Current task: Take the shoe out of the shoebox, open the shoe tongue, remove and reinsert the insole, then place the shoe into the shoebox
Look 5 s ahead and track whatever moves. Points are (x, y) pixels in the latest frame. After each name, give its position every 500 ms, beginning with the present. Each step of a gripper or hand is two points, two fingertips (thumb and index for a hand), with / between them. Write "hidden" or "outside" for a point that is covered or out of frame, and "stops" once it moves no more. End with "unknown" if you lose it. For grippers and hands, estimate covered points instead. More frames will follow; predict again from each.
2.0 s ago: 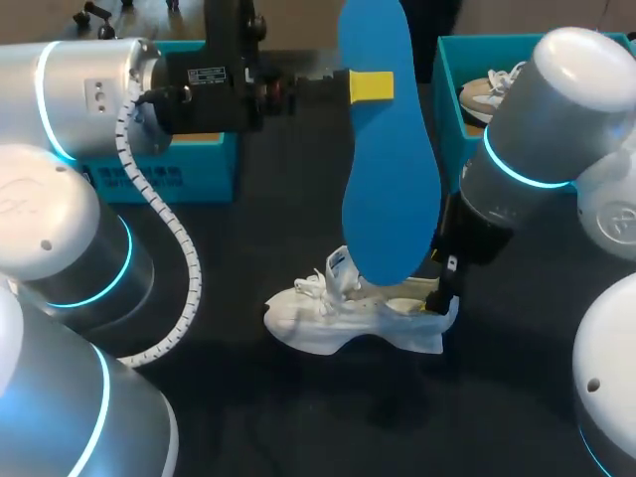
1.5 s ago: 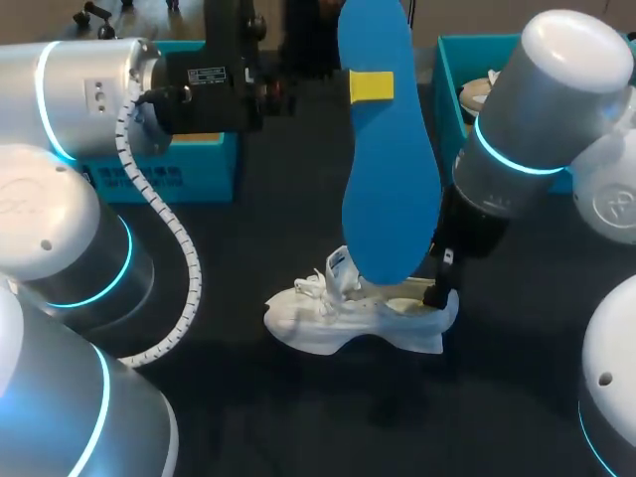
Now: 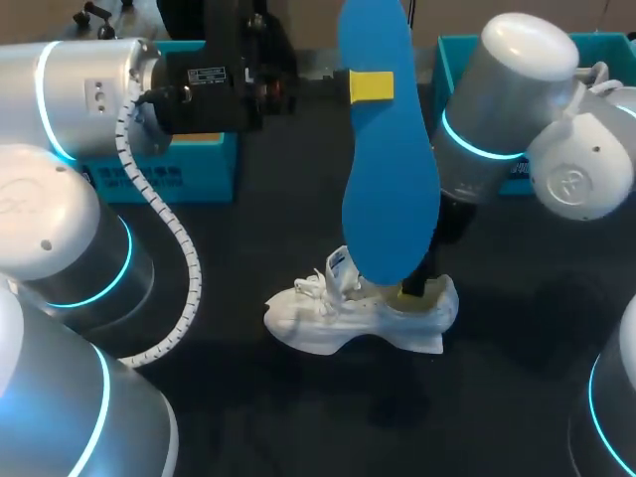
white sneaker: (364, 311) (364, 311) (364, 311) (364, 302) (364, 290) (364, 279) (361, 276) (359, 277) (358, 279) (354, 284) (354, 287)
robot's right gripper: (406, 297)/(408, 254) (393, 308)/(393, 271) (390, 297)/(390, 286) (389, 284)/(389, 282) (394, 283)/(395, 282) (396, 279)/(397, 279) (396, 283)/(398, 283) (384, 289)/(385, 289) (377, 293)/(379, 293) (373, 301)/(375, 301) (357, 297)/(384, 298)

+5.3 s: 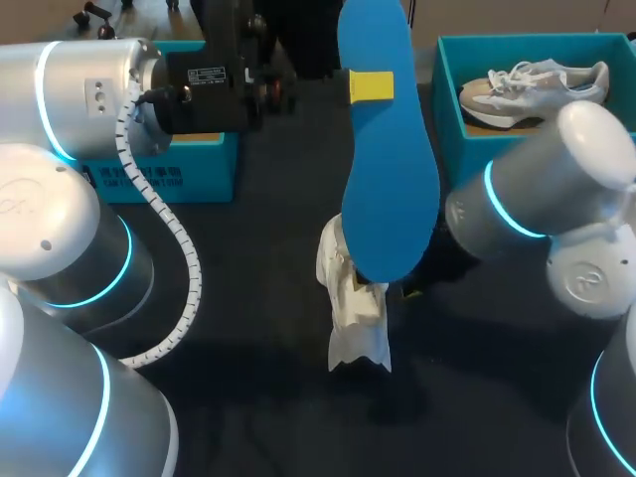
blue and black insole: (388, 144) (388, 144) (388, 144) (388, 144) (388, 144) (388, 144) (388, 144) (379, 136) (357, 119) (342, 116) (345, 125)
robot's left gripper: (393, 84)/(393, 84) (393, 84)/(393, 84) (393, 84)/(393, 84) (393, 84)/(393, 84) (393, 84)/(393, 84) (393, 84)/(393, 84) (393, 84)/(393, 84) (393, 86)/(393, 86) (365, 91)/(365, 93) (347, 103)/(347, 107) (350, 111)/(350, 116)
robot's right gripper: (354, 287)/(398, 291) (364, 277)/(407, 283) (389, 249)/(425, 260) (421, 222)/(445, 246) (437, 217)/(451, 243) (437, 182)/(438, 215) (434, 157)/(434, 198) (432, 146)/(432, 188) stops

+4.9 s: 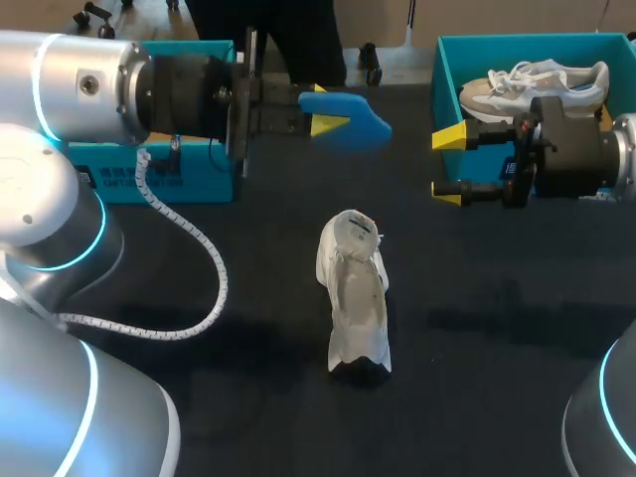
blue and black insole: (345, 121) (343, 140) (342, 158) (345, 177) (370, 186) (383, 189) (386, 188) (390, 187) (386, 193) (380, 203) (375, 206)
hand on the left: outside outside outside outside outside outside outside outside (390, 8)/(389, 22) (456, 10)/(450, 22) (486, 13)/(475, 23)
hand on the right: outside outside (395, 10)/(402, 15) (393, 8)/(399, 13) outside outside outside outside (383, 4)/(376, 17) (542, 70)/(550, 88) (577, 87)/(587, 105)
robot's left gripper: (351, 112)/(350, 116) (350, 122)/(349, 126) (348, 167)/(348, 170) (349, 194)/(348, 196) (375, 206)/(375, 207) (392, 205)/(391, 207) (392, 205)/(390, 213) (371, 183)/(357, 217) (358, 170)/(332, 208) (358, 155)/(318, 198) (363, 159)/(309, 195)
robot's right gripper: (432, 146)/(432, 188) (432, 146)/(432, 188) (432, 146)/(432, 188) (419, 141)/(418, 184) (397, 142)/(397, 185) (393, 155)/(393, 169) (392, 162)/(392, 164) (399, 170)/(399, 172) (394, 179)/(395, 181) (388, 191)/(388, 192) (384, 191)/(384, 193)

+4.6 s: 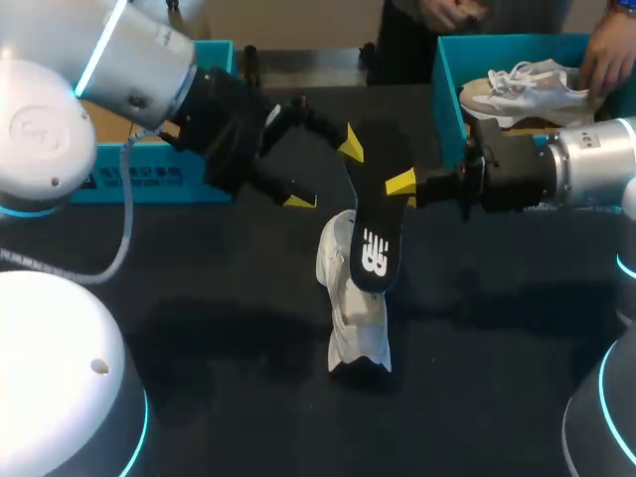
blue and black insole: (379, 205) (374, 206) (368, 207) (363, 209) (362, 209) (365, 208) (369, 206) (373, 204) (375, 201) (377, 198) (378, 195)
hand on the left: (473, 10)/(465, 22) (489, 14)/(478, 24) (488, 14)/(477, 25) (488, 14)/(477, 26) (488, 14)/(480, 27) (493, 16)/(484, 28) (490, 18)/(479, 30) (491, 23)/(476, 34) (485, 23)/(471, 34) (479, 23)/(465, 35) (469, 24)/(456, 37)
hand on the right: (581, 86)/(593, 105) (576, 87)/(585, 104) (576, 87)/(595, 99) (577, 86)/(600, 96) (582, 89)/(594, 100) (593, 96)/(603, 109) (603, 66)/(618, 88) (586, 38)/(591, 66) (587, 52)/(592, 81) (589, 67)/(593, 95) (590, 76)/(595, 101)
robot's left gripper: (360, 157)/(317, 199) (364, 160)/(308, 194) (365, 156)/(304, 184) (380, 147)/(316, 169) (400, 146)/(333, 162) (404, 142)/(335, 156) (412, 129)/(344, 150) (381, 136)/(321, 164) (358, 141)/(309, 175) (346, 137)/(308, 180) (342, 132)/(313, 179)
robot's right gripper: (387, 191)/(387, 193) (383, 191)/(383, 193) (375, 194)/(375, 195) (371, 194)/(371, 195) (370, 194)/(370, 196) (372, 194)/(373, 196) (377, 192)/(377, 193) (381, 189)/(382, 191) (387, 189)/(387, 190) (390, 188)/(390, 189) (387, 180)/(387, 181)

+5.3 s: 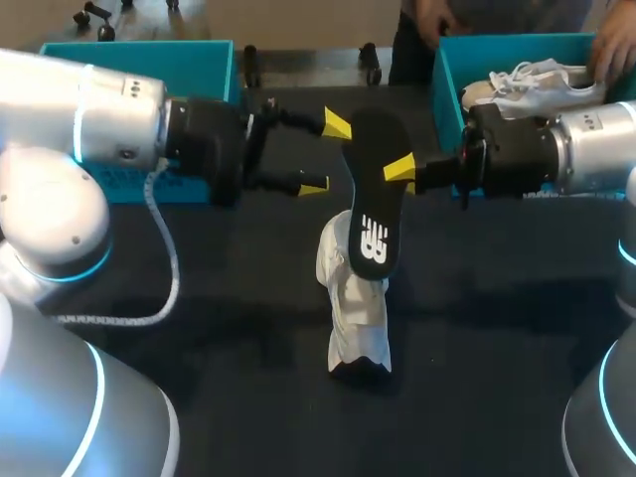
blue and black insole: (376, 193) (377, 197) (376, 200) (366, 205) (365, 203) (365, 203) (360, 217) (356, 222) (354, 225) (354, 225) (348, 228)
hand on the left: (455, 28)/(440, 45) (380, 52)/(375, 64) (343, 40)/(334, 52) (415, 10)/(405, 21) outside outside outside outside outside outside (386, 4)/(380, 6)
hand on the right: (591, 70)/(598, 85) (600, 19)/(610, 23) (520, 27)/(532, 31) (502, 8)/(511, 12) (514, 3)/(523, 5) (471, 4)/(481, 6) outside outside outside (544, 49)/(565, 75) outside
robot's left gripper: (348, 134)/(327, 180) (351, 138)/(333, 184) (349, 139)/(342, 185) (359, 151)/(358, 176) (371, 160)/(371, 173) (372, 169)/(372, 173) (370, 178)/(370, 182) (365, 188)/(365, 191) (364, 189)/(364, 192) (364, 189)/(364, 192) (365, 196)/(365, 199)
robot's right gripper: (385, 177)/(385, 179) (386, 181)/(386, 183) (385, 183)/(385, 185) (376, 188)/(377, 190) (373, 187)/(373, 189) (372, 189)/(372, 191) (384, 177)/(387, 206) (415, 175)/(427, 211) (426, 174)/(441, 205) (425, 174)/(440, 205) (432, 178)/(449, 194)

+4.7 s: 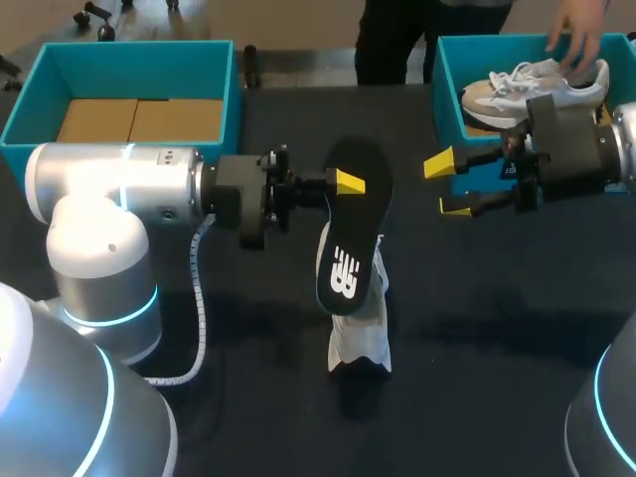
blue and black insole: (354, 225) (344, 230) (322, 232) (307, 231) (308, 236) (310, 241) (310, 243) (317, 251) (326, 261) (337, 268) (345, 279)
robot's left gripper: (364, 189)/(364, 192) (358, 196)/(357, 200) (337, 204)/(337, 208) (325, 212)/(325, 216) (326, 233)/(325, 238) (324, 243)/(324, 247) (324, 247)/(324, 251) (332, 256)/(332, 260) (340, 267)/(340, 271) (347, 272)/(347, 276) (352, 280)/(352, 284)
robot's right gripper: (426, 174)/(440, 205) (437, 181)/(456, 186) (438, 183)/(460, 176) (443, 217)/(463, 188) (444, 237)/(464, 204) (443, 243)/(461, 202) (439, 277)/(441, 219) (421, 301)/(417, 243) (413, 310)/(406, 255) (408, 314)/(398, 260) (410, 313)/(400, 260)

